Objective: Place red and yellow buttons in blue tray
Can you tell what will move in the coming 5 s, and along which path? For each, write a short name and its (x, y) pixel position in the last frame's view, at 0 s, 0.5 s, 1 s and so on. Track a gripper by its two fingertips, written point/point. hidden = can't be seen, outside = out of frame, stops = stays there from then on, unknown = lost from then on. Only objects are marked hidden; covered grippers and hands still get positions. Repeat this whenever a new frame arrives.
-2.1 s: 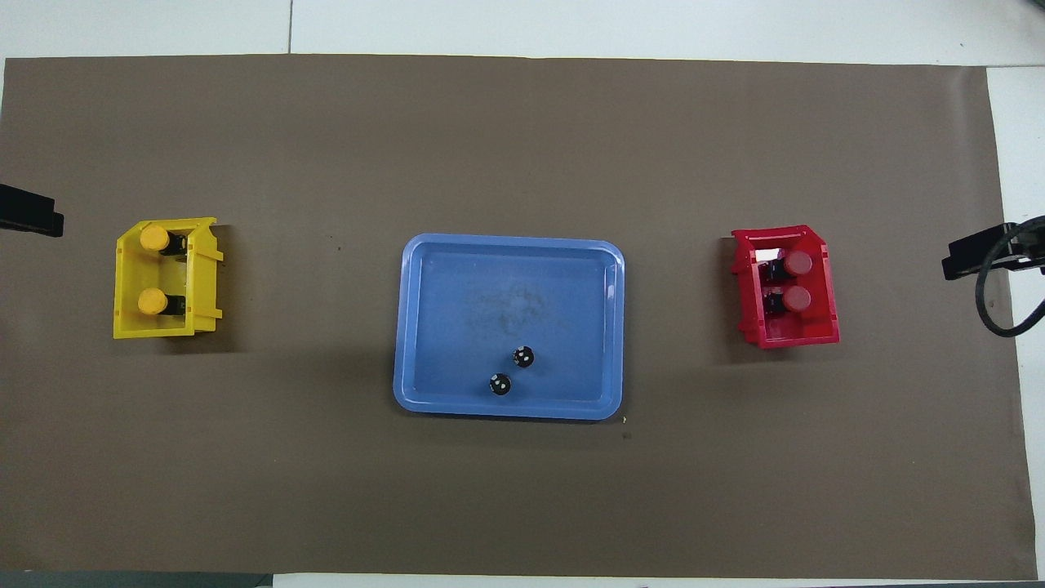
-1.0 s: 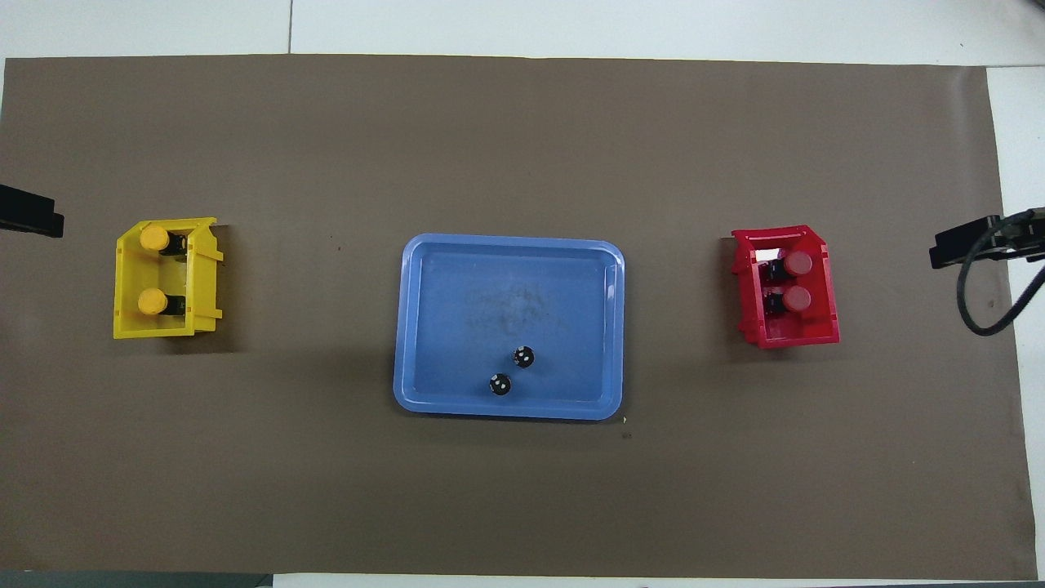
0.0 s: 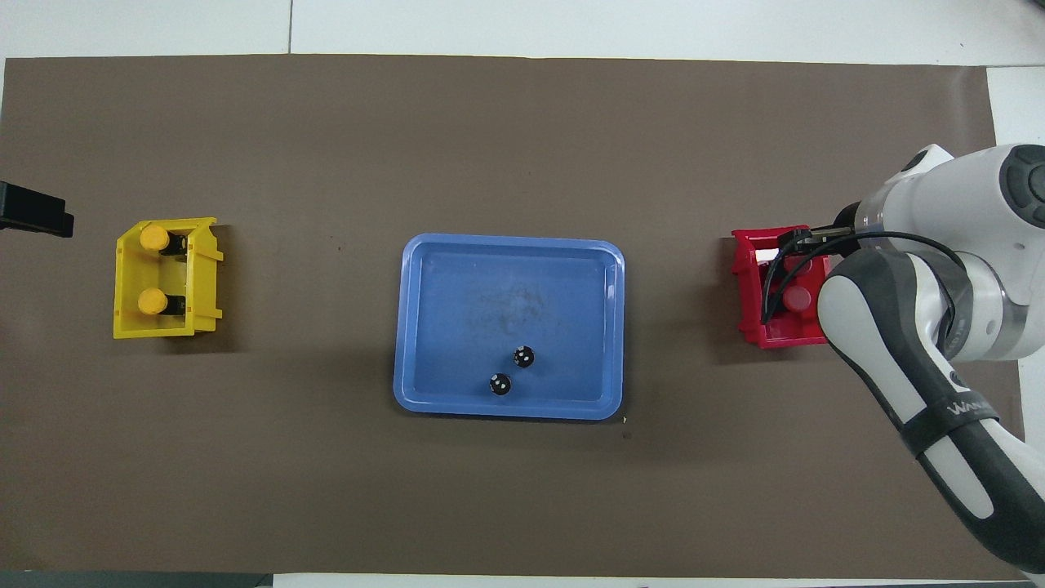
red push button: (789, 265) (789, 265) (789, 265) (789, 265) (789, 265) hidden hidden hidden hidden (526, 296) (526, 296)
yellow push button: (162, 240) (162, 240) (162, 240) (162, 240) (162, 240) (162, 240) (162, 240) (162, 240) (162, 240) (135, 224) (198, 211)
robot's left gripper: (59, 224)/outside (56, 227)/outside (61, 246)/outside (60, 248)/outside (61, 250)/outside (57, 233)/outside (101, 224)/(41, 227) (156, 218)/(108, 222) (169, 230)/(124, 234) (162, 229)/(135, 231) (166, 176)/(132, 179)
robot's right gripper: (826, 245)/(781, 247) (819, 254)/(777, 257) (805, 257)/(766, 260) (801, 262)/(763, 265) (796, 268)/(771, 269) (805, 227)/(776, 230) (586, 264)/(557, 261) (536, 288)/(510, 285) (530, 298)/(505, 295) (589, 274)/(541, 268) (810, 277)/(755, 282)

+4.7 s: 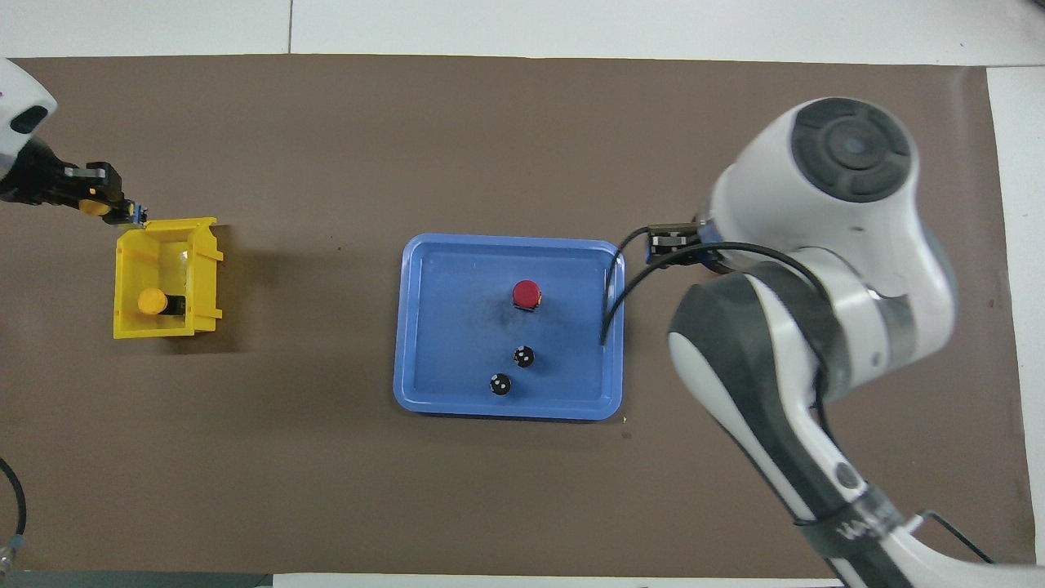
yellow push button: (111, 209) (269, 212) (388, 258) (459, 273) (478, 280) stops
robot's left gripper: (115, 200)/(84, 202) (286, 197)/(253, 200) (396, 252)/(367, 250) (468, 260)/(442, 260) (487, 273)/(461, 273) (481, 273)/(425, 277) (340, 241)/(269, 247) (161, 226)/(86, 226) (105, 249)/(52, 249) (156, 269)/(108, 267) (170, 285)/(124, 283)
robot's right gripper: (695, 259)/(640, 257) (846, 287)/(798, 293) (824, 299)/(784, 304) (814, 290)/(777, 295) (806, 294)/(771, 299) (800, 297)/(775, 301) (799, 257)/(769, 261) (646, 255)/(617, 255) (612, 277)/(585, 277) (596, 300)/(569, 299) (694, 268)/(628, 258)

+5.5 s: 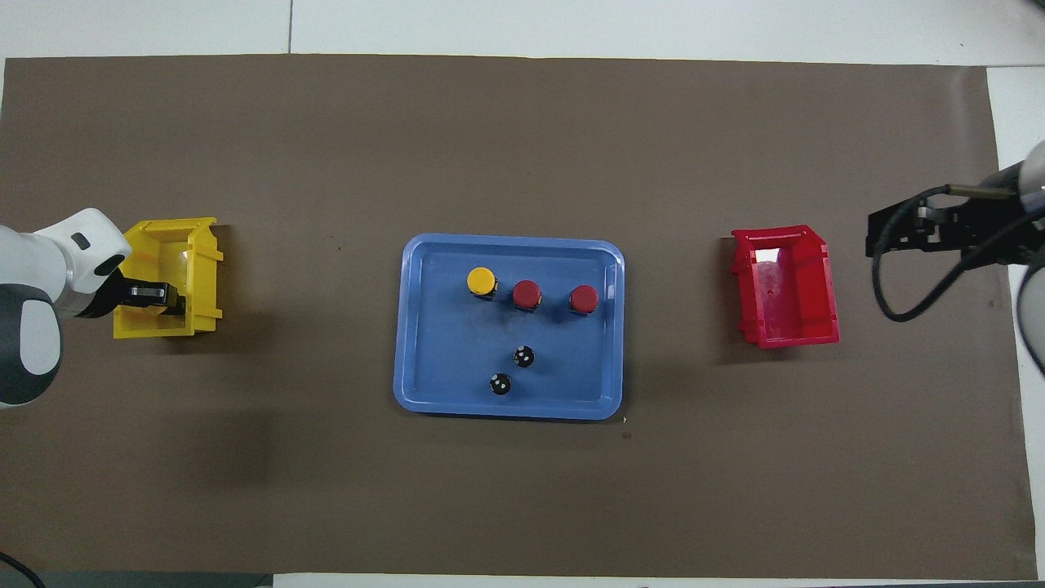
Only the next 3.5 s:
yellow push button: (160, 302) (117, 260) (224, 255) (380, 276) (435, 284) stops
robot's left gripper: (169, 296)/(139, 295) (113, 246)/(81, 242) (249, 244)/(214, 244) (419, 268)/(392, 268) (448, 279)/(422, 279) (460, 266)/(401, 267) (322, 227)/(253, 235) (149, 236)/(65, 234)
robot's right gripper: (954, 256)/(867, 246) (1016, 258)/(929, 253) stops

